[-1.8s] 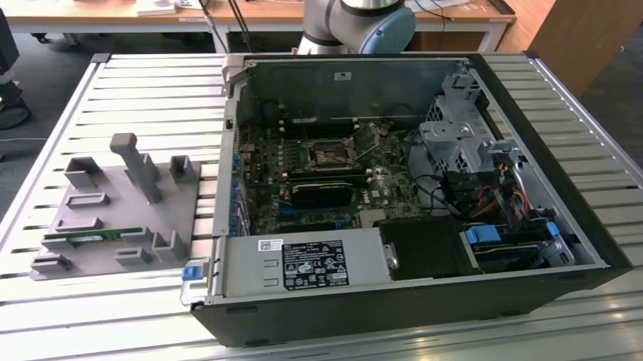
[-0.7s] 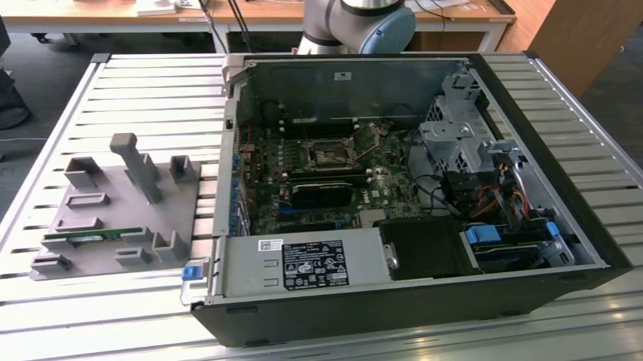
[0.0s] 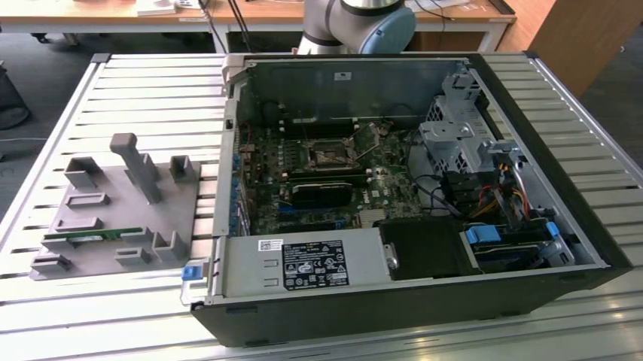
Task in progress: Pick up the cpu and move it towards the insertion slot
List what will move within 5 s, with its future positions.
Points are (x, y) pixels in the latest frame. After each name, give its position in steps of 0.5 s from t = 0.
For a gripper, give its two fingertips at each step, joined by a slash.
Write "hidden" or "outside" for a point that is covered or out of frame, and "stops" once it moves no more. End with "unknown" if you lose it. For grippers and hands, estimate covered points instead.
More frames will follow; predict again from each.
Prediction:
silver square CPU: hidden hidden hidden hidden (1, 74) (5, 74) (9, 74) (13, 73) (20, 73) (26, 73) (32, 73)
gripper: (1, 78)/outside (6, 77)/outside (12, 77)/outside (18, 77)/outside (24, 77)/outside (31, 76)/outside (40, 76)/outside (48, 76)/(3, 78) (55, 76)/(11, 77) (61, 76)/(17, 77) (67, 76)/(24, 77)

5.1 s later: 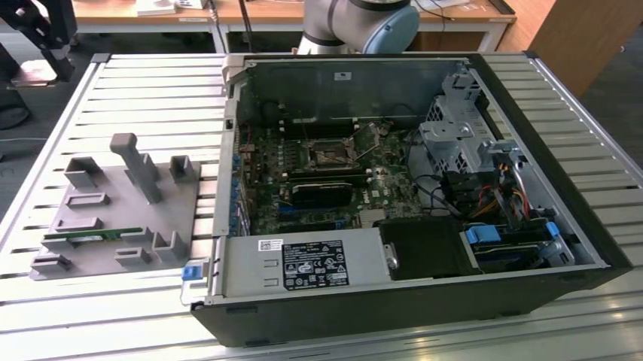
silver square CPU: (34, 73) (39, 73) (44, 73) (48, 73) (52, 73) (56, 73) (60, 73) (64, 73) (69, 73) (73, 73) (78, 73)
gripper: (69, 76)/(25, 77) (73, 75)/(30, 77) (77, 75)/(34, 77) (82, 75)/(38, 77) (86, 75)/(42, 77) (90, 75)/(46, 76) (93, 75)/(50, 76) (97, 75)/(54, 76) (101, 75)/(58, 76) (106, 75)/(63, 76) (110, 75)/(67, 76)

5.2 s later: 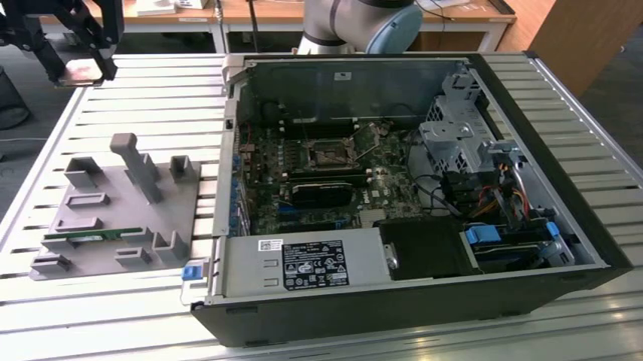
silver square CPU: (79, 73) (85, 73) (90, 72) (95, 72) (101, 72) (106, 72) (111, 72) (116, 72) (120, 72) (124, 72) (127, 72)
gripper: (112, 75)/(69, 76) (117, 75)/(74, 76) (122, 74)/(79, 76) (126, 74)/(83, 76) (131, 74)/(88, 75) (136, 74)/(94, 75) (141, 74)/(99, 75) (146, 74)/(104, 75) (150, 74)/(108, 75) (153, 74)/(111, 75) (156, 74)/(114, 75)

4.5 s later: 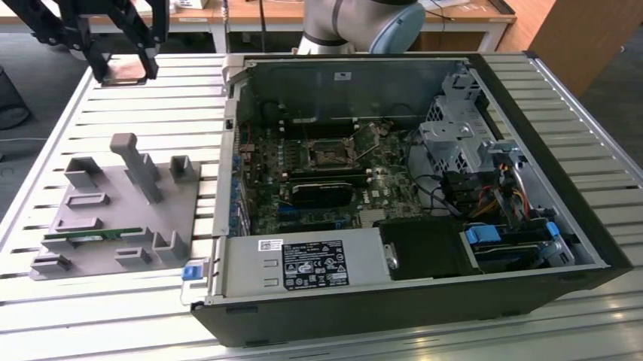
silver square CPU: (124, 72) (127, 72) (130, 72) (134, 72) (138, 71) (142, 71) (146, 71) (151, 71) (157, 71) (163, 71) (168, 70)
gripper: (153, 74)/(111, 75) (156, 74)/(114, 75) (159, 74)/(118, 75) (163, 74)/(122, 75) (167, 73)/(126, 75) (171, 73)/(129, 75) (174, 73)/(133, 75) (178, 73)/(137, 74) (184, 73)/(143, 74) (190, 73)/(149, 74) (195, 73)/(154, 74)

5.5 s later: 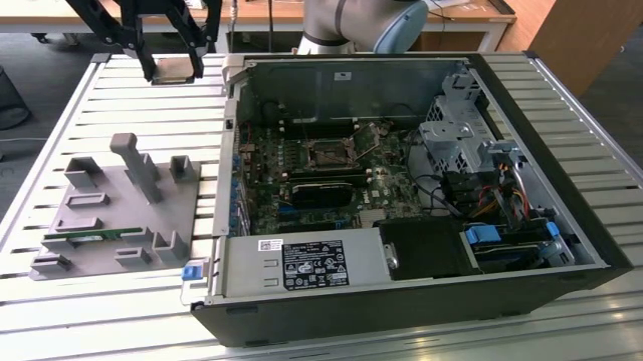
silver square CPU: (173, 70) (177, 70) (181, 70) (185, 70) (189, 70) (193, 69) (201, 68) (211, 67) (220, 66) (229, 65) (240, 63)
gripper: (199, 73)/(158, 74) (204, 73)/(163, 74) (208, 72)/(167, 74) (211, 72)/(171, 73) (214, 72)/(174, 73) (218, 72)/(178, 73) (226, 72)/(186, 73) (235, 71)/(195, 73) (244, 70)/(204, 71) (253, 67)/(214, 69) (264, 66)/(226, 67)

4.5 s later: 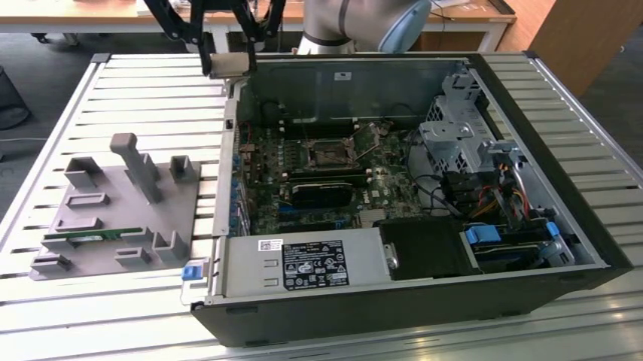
silver square CPU: (229, 65) (240, 63) (251, 60) (262, 57) (273, 54) (282, 52) (291, 50) (301, 48) (309, 46) (317, 45) (322, 44)
gripper: (253, 67)/(214, 69) (264, 66)/(226, 67) (274, 63)/(236, 64) (284, 59)/(247, 60) (295, 57)/(258, 58) (303, 55)/(267, 55) (312, 52)/(277, 53) (320, 50)/(285, 51) (328, 48)/(294, 49) (335, 46)/(302, 47) (340, 47)/(307, 48)

